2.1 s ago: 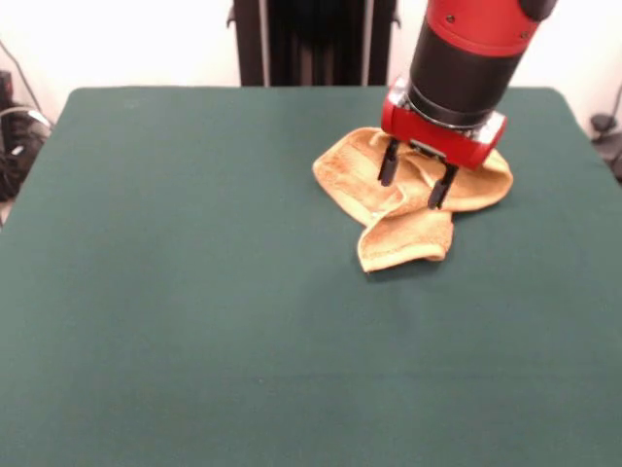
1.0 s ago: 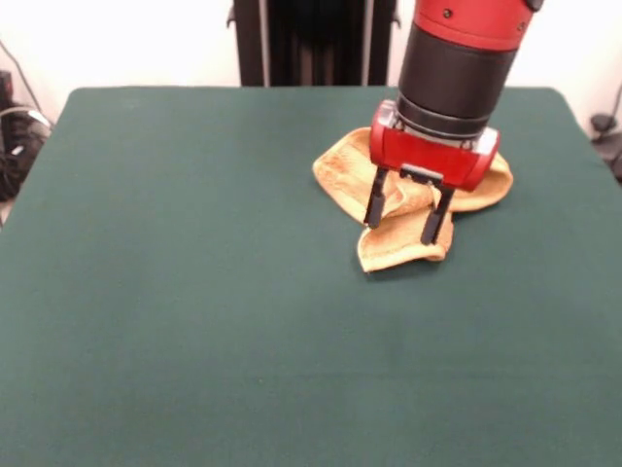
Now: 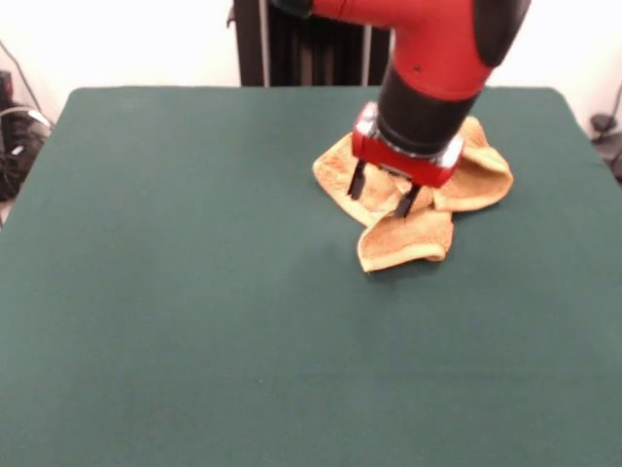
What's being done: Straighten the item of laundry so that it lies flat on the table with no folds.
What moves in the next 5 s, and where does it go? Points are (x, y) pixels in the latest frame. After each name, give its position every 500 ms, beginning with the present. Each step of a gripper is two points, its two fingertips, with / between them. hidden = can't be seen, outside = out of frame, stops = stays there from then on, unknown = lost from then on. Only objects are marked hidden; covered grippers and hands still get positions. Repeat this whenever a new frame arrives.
orange towel: (413, 185) (412, 189) (412, 189) (414, 187) (423, 181) (436, 179) (449, 188) (461, 184) (475, 171) stops
gripper: (396, 211)/(362, 197) (371, 260)/(338, 246) (372, 260)/(343, 248) (368, 258)/(368, 258) (395, 227)/(395, 227) (472, 170)/(472, 170) (520, 203)/(520, 203) (531, 246)/(531, 246) (555, 185)/(555, 185) (561, 174)/(561, 174) (561, 178)/(561, 178)

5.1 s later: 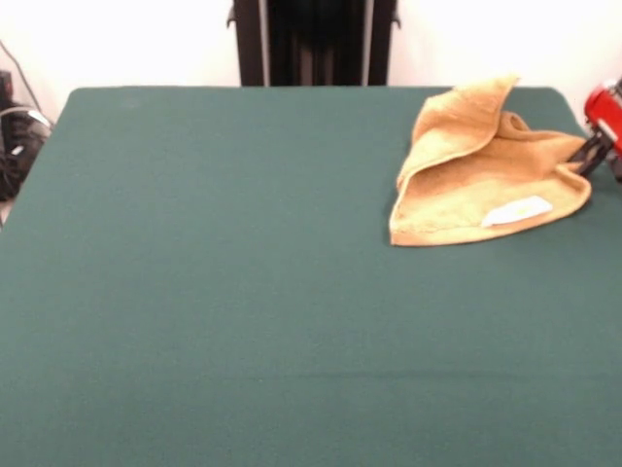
orange towel: (480, 169) (508, 171) (524, 173) stops
gripper: (566, 179)/(566, 179) (615, 181)/(615, 181) outside outside (587, 140)/(558, 118) outside/(620, 77) outside/(595, 84) (574, 106)/(549, 85) (566, 116)/(542, 95) (558, 154)/(534, 135) (561, 151)/(537, 132)

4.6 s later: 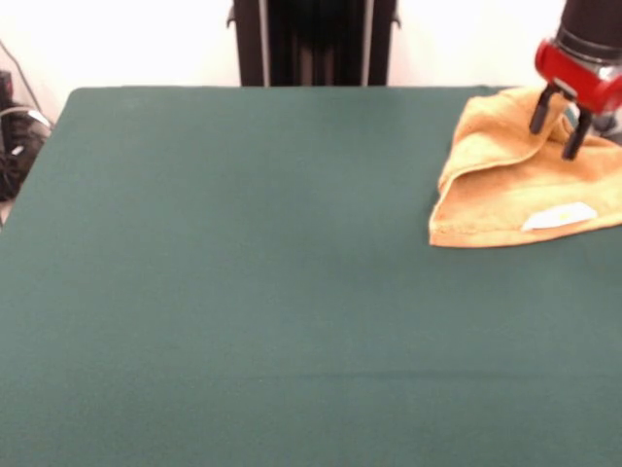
gripper: (558, 156)/(534, 137) (562, 149)/(537, 130) (541, 132)/(517, 113) (498, 148)/(476, 128) (493, 164)/(472, 145) (508, 139)/(485, 120) (529, 122)/(504, 104) (527, 121)/(503, 103) (535, 141)/(511, 123) (547, 149)/(524, 132) (538, 167)/(516, 150)

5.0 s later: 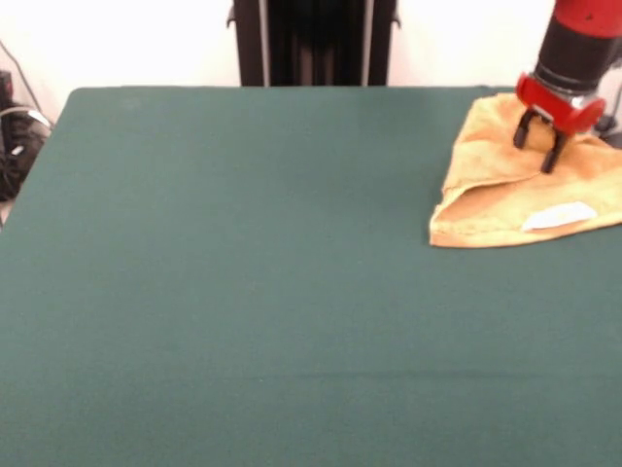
orange towel: (526, 175) (524, 175) (500, 161) (444, 169) (420, 183) (408, 190) (400, 192) stops
gripper: (538, 168)/(516, 151) (520, 159)/(519, 158) (492, 105)/(492, 105) (407, 70)/(407, 70) (339, 121)/(339, 120) (325, 165)/(320, 161) (290, 198)/(270, 183) (222, 217)/(195, 204) (228, 216)/(193, 204) (373, 165)/(330, 156) (409, 125)/(369, 116)

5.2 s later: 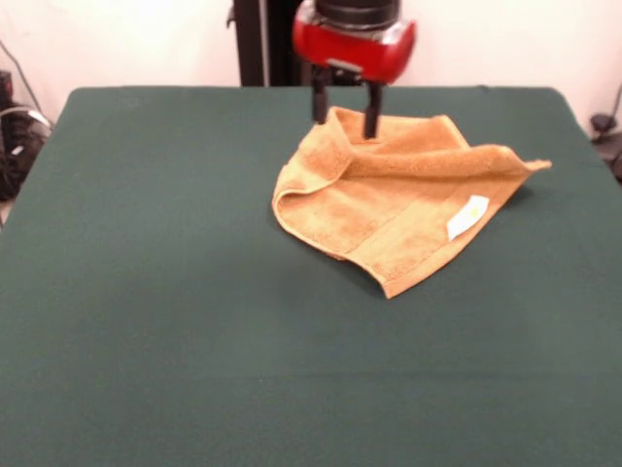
orange towel: (398, 191) (398, 191) (398, 190) (398, 190) (398, 190) (397, 190) (396, 189) (391, 185) (384, 184) stops
gripper: (363, 136)/(327, 124) (325, 172)/(293, 159) (371, 199)/(342, 187) (371, 180)/(343, 167) (368, 160)/(340, 147) (370, 169)/(344, 156) (361, 178)/(336, 164) (302, 166)/(282, 152) (232, 134)/(215, 118) (181, 125)/(164, 108) (253, 142)/(230, 126)

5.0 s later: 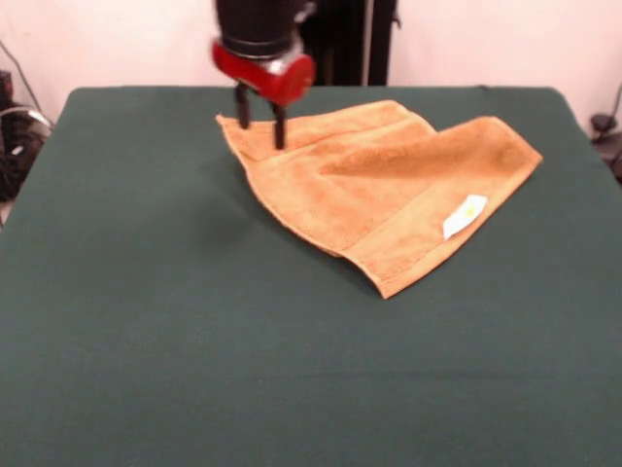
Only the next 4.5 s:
orange towel: (384, 184) (384, 184) (386, 184) (400, 186) (400, 188) (400, 190) (400, 190) (396, 191) (390, 192) (357, 215)
gripper: (282, 147)/(256, 132) (300, 155)/(274, 140) (313, 192)/(288, 177) (355, 201)/(330, 187) (351, 206)/(326, 190) (341, 206)/(341, 205) (341, 206)/(341, 206) (341, 206)/(340, 206) (332, 209)/(331, 209) (293, 234)/(292, 234)

